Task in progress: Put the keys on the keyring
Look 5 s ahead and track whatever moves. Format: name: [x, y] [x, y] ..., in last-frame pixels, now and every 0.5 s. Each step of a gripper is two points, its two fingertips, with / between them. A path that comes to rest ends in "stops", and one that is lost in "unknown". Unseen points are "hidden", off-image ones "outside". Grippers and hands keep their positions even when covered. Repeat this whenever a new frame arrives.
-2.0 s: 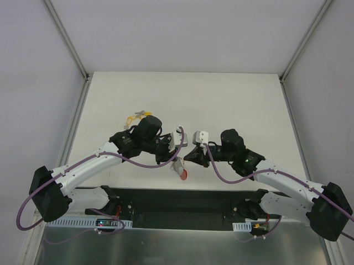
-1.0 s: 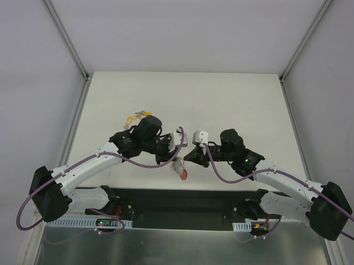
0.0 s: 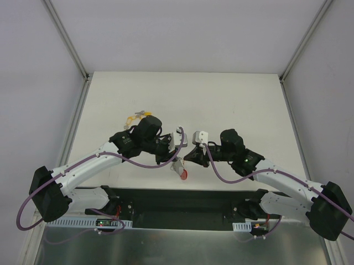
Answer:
robot's right gripper: [184, 158]/[184, 158] [182, 160]/[182, 160] [183, 160]/[183, 160] [184, 160]/[184, 160] [182, 163]/[182, 163] [182, 159]/[183, 158] [188, 155]/[190, 149] [188, 158]/[189, 155] [188, 159]/[188, 157] stops

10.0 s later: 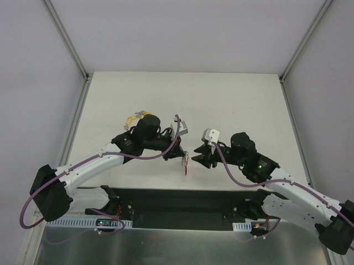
key with red tag: [188, 159] [189, 156] [188, 156] [190, 158] [195, 161] [195, 162] [195, 162] [195, 162] [194, 158] [191, 158] [194, 159]
robot's left gripper: [186, 154]/[186, 154] [187, 149]/[187, 149] [187, 148]/[187, 149] [185, 145]/[187, 151] [185, 142]/[187, 150] [190, 151]/[190, 156] [192, 151]/[191, 155] [191, 155]/[191, 155] [190, 149]/[190, 150] [188, 148]/[188, 148] [186, 144]/[188, 152]
robot's right gripper: [192, 158]/[194, 151] [189, 153]/[193, 147] [190, 151]/[190, 151] [192, 150]/[192, 150] [194, 155]/[194, 155] [194, 156]/[194, 156] [193, 157]/[193, 157] [194, 156]/[194, 156] [195, 153]/[195, 153] stops

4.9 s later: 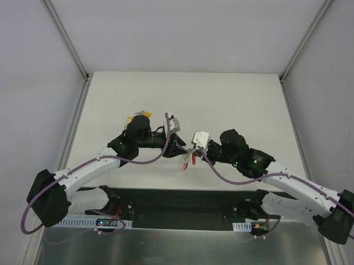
metal keyring holder with red grip: [187, 160] [188, 166] [189, 167] [189, 167] [188, 167] [188, 168] [184, 166] [183, 166] [184, 165] [183, 162] [182, 161]
robot's left gripper: [186, 144]/[188, 150] [189, 142]/[190, 153] [195, 147]/[193, 159] [197, 151]/[194, 160] [195, 154]/[194, 158] [196, 148]/[192, 162] [195, 149]/[190, 163] [192, 156]/[190, 161] [192, 155]/[191, 159] [192, 152]/[192, 155] [188, 150]/[189, 154]

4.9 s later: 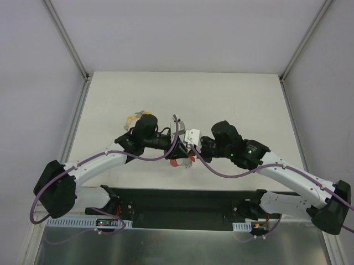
metal keyring holder with red grip: [181, 161] [189, 166] [184, 167] [184, 168] [186, 165] [184, 165] [186, 163] [190, 154] [191, 149] [199, 136] [216, 112]
key with red tag: [192, 158] [194, 162] [193, 164] [192, 164] [194, 162] [194, 161] [194, 158] [197, 152] [197, 145] [204, 132] [218, 112]
robot's left gripper: [188, 150]/[189, 154] [184, 147]/[186, 159] [187, 147]/[188, 163] [190, 155]/[189, 162] [189, 159]/[189, 159] [188, 154]/[188, 155] [185, 143]/[187, 149] [160, 123]/[176, 137] [137, 118]/[156, 125] [127, 118]/[148, 122] [122, 120]/[143, 123]
robot's right gripper: [189, 153]/[189, 153] [192, 158]/[192, 158] [191, 159]/[191, 159] [189, 160]/[189, 159] [191, 159]/[191, 158] [192, 158]/[192, 157] [192, 153]/[192, 153] [196, 145]/[196, 145] [195, 139]/[195, 139] [203, 127]/[203, 127] [222, 101]/[222, 101]

